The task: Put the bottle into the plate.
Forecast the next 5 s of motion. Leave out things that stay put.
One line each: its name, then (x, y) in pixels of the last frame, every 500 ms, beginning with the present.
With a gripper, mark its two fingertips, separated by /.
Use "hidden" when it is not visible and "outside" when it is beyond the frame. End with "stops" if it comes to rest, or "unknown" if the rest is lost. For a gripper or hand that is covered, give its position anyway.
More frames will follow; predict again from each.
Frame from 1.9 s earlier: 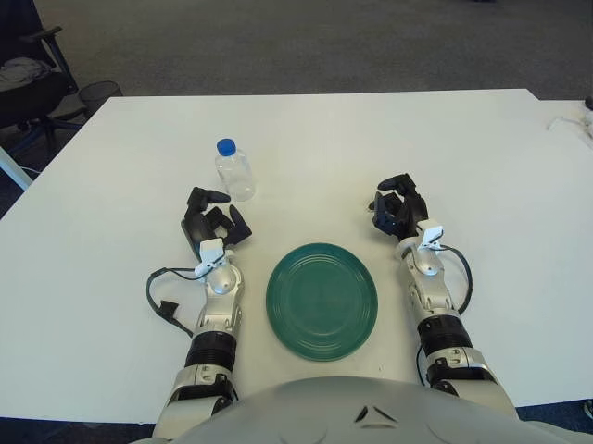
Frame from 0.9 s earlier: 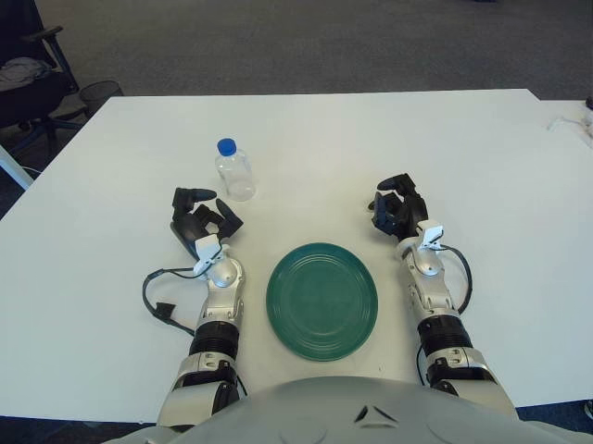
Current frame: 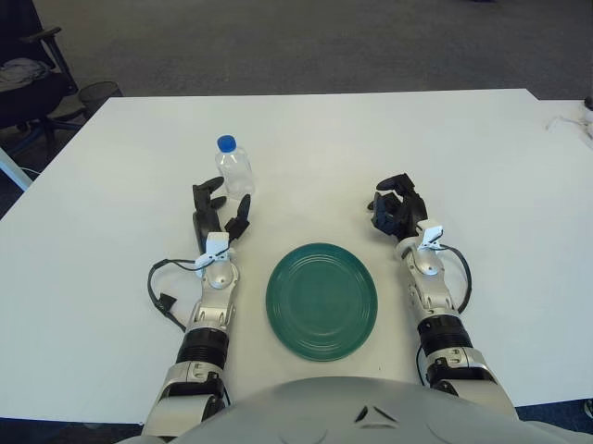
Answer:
clear plastic bottle with blue cap: (234, 168) (234, 168) (234, 168) (234, 168) (234, 168) (234, 168) (234, 168) (234, 168) (236, 167) (241, 164) (245, 162)
left gripper: (248, 195)/(222, 179) (251, 196)/(202, 168) (250, 194)/(198, 168) (249, 193)/(194, 167) (250, 186)/(196, 162) (252, 179)/(199, 156) (253, 177)/(200, 155) (256, 175)/(204, 152) (258, 171)/(211, 149) (263, 169)/(221, 146) (267, 166)/(226, 145)

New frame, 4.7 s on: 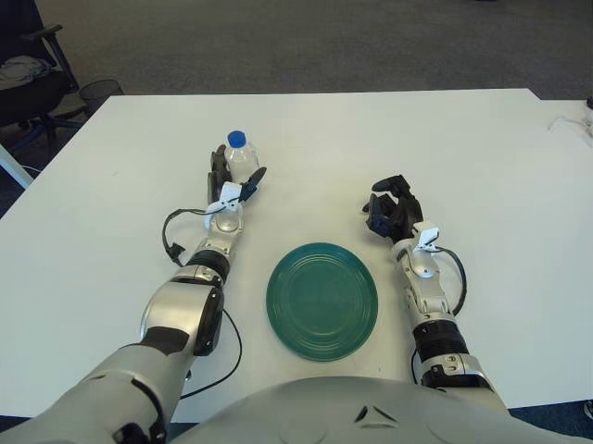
clear plastic bottle with blue cap: (243, 163) (246, 162) (251, 159) (256, 156) (259, 152) (259, 145) (258, 138) (281, 144) (309, 204) (315, 226) (321, 244)
left gripper: (265, 167)/(224, 145) (268, 166)/(228, 144) (270, 161)/(234, 142) (272, 156)/(239, 140) (274, 152)/(244, 136) (274, 146)/(244, 126) (273, 141)/(244, 116) (291, 167)/(292, 122) (302, 233)/(335, 195) (303, 246)/(341, 217) (306, 258)/(346, 235)

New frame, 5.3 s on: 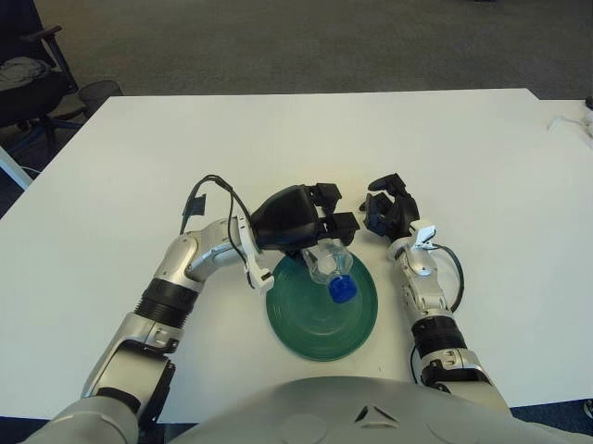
clear plastic bottle with blue cap: (323, 252) (321, 265) (318, 272) (314, 271) (317, 269) (339, 281) (343, 302) (329, 315) (327, 316) (334, 312) (340, 308)
left gripper: (310, 264)/(348, 242) (304, 271)/(344, 258) (298, 275)/(343, 266) (292, 276)/(345, 264) (292, 270)/(365, 248) (299, 269)/(376, 232) (303, 267)/(375, 223) (302, 261)/(371, 212) (304, 224)/(351, 175) (309, 165)/(323, 122) (244, 123)/(237, 100)

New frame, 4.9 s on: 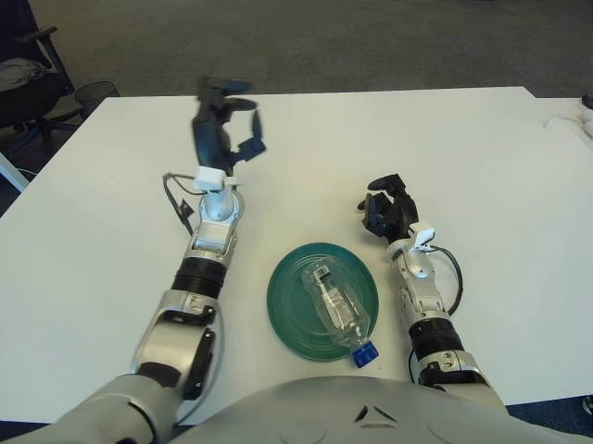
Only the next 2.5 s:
left gripper: (256, 111)/(250, 87) (239, 159)/(233, 139) (247, 191)/(244, 174) (243, 196)/(242, 180) (245, 201)/(245, 185) (246, 204)/(246, 188)

